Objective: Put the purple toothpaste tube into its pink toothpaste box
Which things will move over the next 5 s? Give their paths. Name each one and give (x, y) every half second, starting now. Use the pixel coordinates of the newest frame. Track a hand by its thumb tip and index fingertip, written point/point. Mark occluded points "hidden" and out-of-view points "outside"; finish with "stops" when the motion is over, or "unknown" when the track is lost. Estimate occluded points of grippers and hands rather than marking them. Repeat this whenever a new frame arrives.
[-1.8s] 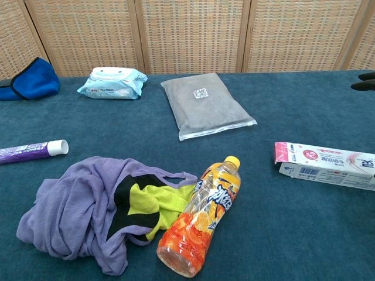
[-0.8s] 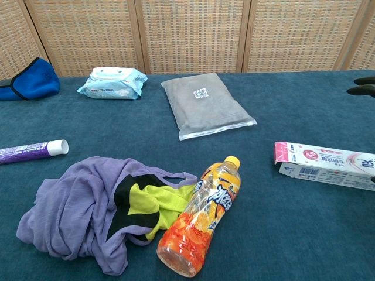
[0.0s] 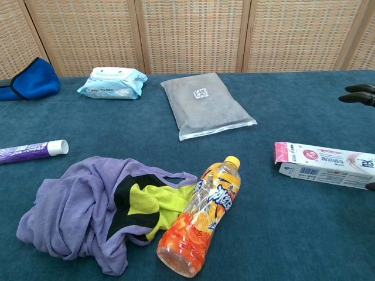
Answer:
purple toothpaste tube: (29, 152) (29, 152) (29, 152) (29, 152) (29, 153) (29, 152) (31, 138) (26, 102) (22, 84) (19, 80) (18, 79)
left robot hand: outside (11, 143)/(23, 115) (10, 149)/(21, 125) (7, 158)/(20, 137) (14, 162)/(24, 144) (26, 161)/(27, 146) (33, 145)/(27, 131) (28, 111)/(21, 96) (21, 95)/(14, 80) (18, 90)/(10, 75) (18, 90)/(9, 74)
right robot hand: (366, 186)/(339, 98) (364, 187)/(337, 99) (365, 185)/(339, 96) (366, 183)/(341, 94) (367, 183)/(342, 94) (367, 183)/(342, 94) (366, 184)/(341, 95) (361, 183)/(337, 96) (338, 166)/(313, 94) (340, 167)/(317, 107) (344, 177)/(323, 128)

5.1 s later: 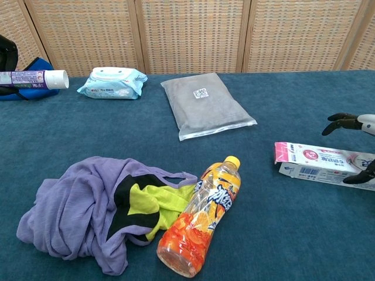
purple toothpaste tube: (18, 80) (16, 80) (14, 79) (14, 76) (22, 74) (35, 73) (47, 74) (55, 80) (61, 87) (78, 95) (89, 92)
pink and white toothpaste box: (335, 166) (336, 165) (336, 166) (334, 160) (310, 132) (282, 123) (245, 123) (227, 115) (221, 114) (216, 114) (212, 117)
left robot hand: (18, 90)/(10, 75) (16, 91)/(8, 75) (15, 91)/(6, 75) (15, 88)/(5, 72) (23, 85)/(14, 69) (34, 84)/(29, 66) (44, 85)/(43, 66) (53, 91)/(52, 71) (61, 98)/(60, 78) (79, 106)/(77, 86) (89, 101)/(87, 81)
right robot hand: (343, 181)/(323, 134) (339, 178)/(324, 141) (337, 178)/(329, 149) (331, 171)/(329, 145) (304, 143)/(303, 113) (277, 136)/(275, 104) (241, 138)/(240, 104) (225, 128)/(225, 95) (218, 126)/(219, 94) (213, 126)/(214, 94) (208, 131)/(209, 98)

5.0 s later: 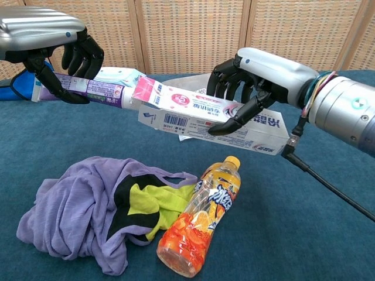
purple toothpaste tube: (89, 92) (99, 94) (103, 97) (114, 98) (123, 101) (128, 99) (130, 96) (132, 93) (136, 74) (187, 54) (230, 21)
pink and white toothpaste box: (212, 117) (209, 119) (205, 121) (202, 122) (196, 123) (191, 123) (193, 119) (196, 114) (203, 100) (244, 84) (275, 62)
left robot hand: (89, 101)/(87, 81) (100, 106)/(98, 85) (103, 108)/(103, 88) (112, 109)/(112, 90) (120, 111)/(126, 88) (118, 110)/(128, 83) (120, 108)/(133, 79) (122, 102)/(152, 64) (127, 83)/(158, 33) (101, 44)/(120, 0) (96, 44)/(115, 0)
right robot hand: (208, 131)/(209, 98) (206, 135)/(206, 101) (202, 136)/(203, 102) (199, 137)/(200, 104) (193, 139)/(194, 105) (188, 139)/(190, 104) (190, 134)/(192, 100) (192, 128)/(196, 95) (200, 109)/(206, 81) (238, 85)/(244, 65) (271, 57)/(275, 44)

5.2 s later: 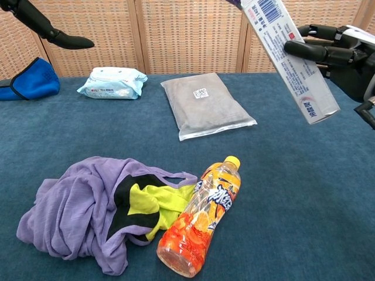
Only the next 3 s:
pink and white toothpaste box: (287, 53) (300, 40) (314, 80) (357, 133) (367, 163) (365, 177) (365, 177)
left robot hand: (94, 44)/(112, 0) (92, 48)/(114, 1) (79, 64)/(109, 11) (50, 90)/(79, 39) (12, 117)/(39, 64) (0, 124)/(18, 71) outside
right robot hand: (284, 46)/(287, 36) (299, 32)/(303, 22) (306, 85)/(312, 60) (357, 147)/(359, 116) (374, 175)/(374, 143) (374, 187)/(373, 119) outside

